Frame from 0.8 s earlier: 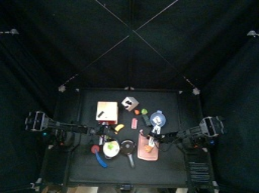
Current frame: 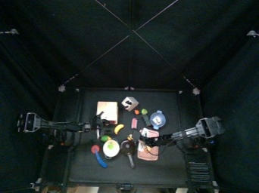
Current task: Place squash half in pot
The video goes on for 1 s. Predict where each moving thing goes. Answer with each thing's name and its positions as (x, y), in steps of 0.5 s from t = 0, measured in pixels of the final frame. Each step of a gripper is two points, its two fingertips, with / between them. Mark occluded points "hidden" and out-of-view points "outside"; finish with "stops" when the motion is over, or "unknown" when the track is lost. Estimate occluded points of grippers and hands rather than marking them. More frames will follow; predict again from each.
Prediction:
yellow squash half: (130, 137) (114, 144) (111, 145)
robot's right gripper: (133, 143)/(135, 137) (118, 151)/(119, 144) (114, 155)/(115, 148)

